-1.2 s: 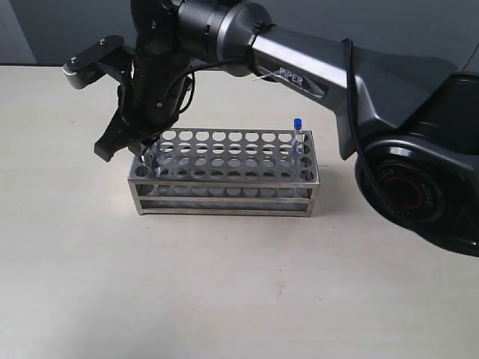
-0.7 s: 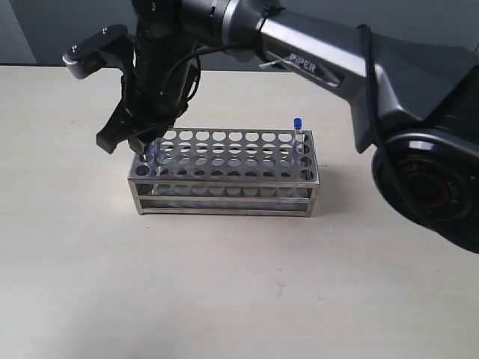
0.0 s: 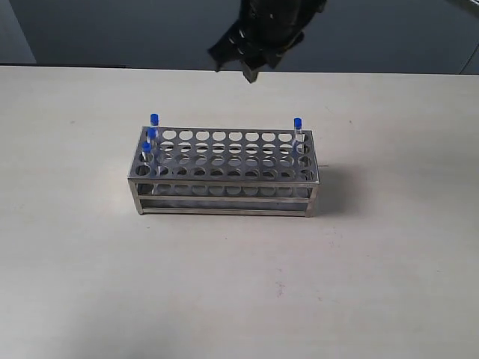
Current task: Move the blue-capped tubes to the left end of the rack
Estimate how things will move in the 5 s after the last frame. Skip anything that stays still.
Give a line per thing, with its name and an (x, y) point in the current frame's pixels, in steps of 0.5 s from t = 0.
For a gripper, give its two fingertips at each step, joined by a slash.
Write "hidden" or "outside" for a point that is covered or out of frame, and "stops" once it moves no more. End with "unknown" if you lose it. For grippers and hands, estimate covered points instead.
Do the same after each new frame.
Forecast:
blue-capped clear test tube: (296, 144) (296, 144) (296, 144) (298, 126) (301, 96) (231, 115) (149, 149) (143, 169) (141, 169) stops
robot's right gripper: (238, 82)/(260, 68) (269, 113)/(291, 99) (281, 130)/(302, 118) (289, 139)/(297, 135) (293, 89)/(302, 84) (225, 96)/(234, 91) (134, 132)/(142, 125) (128, 160)/(136, 154) (122, 162)/(130, 156) (114, 159)/(122, 152) (116, 163)/(123, 157)

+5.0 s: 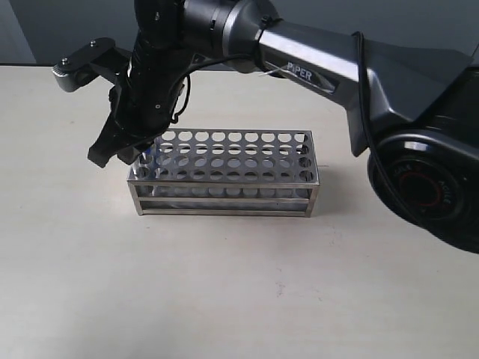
robot's right gripper: (116, 163)/(123, 157) (111, 182)/(132, 165) (107, 133)/(130, 116) outside outside outside outside outside outside stops

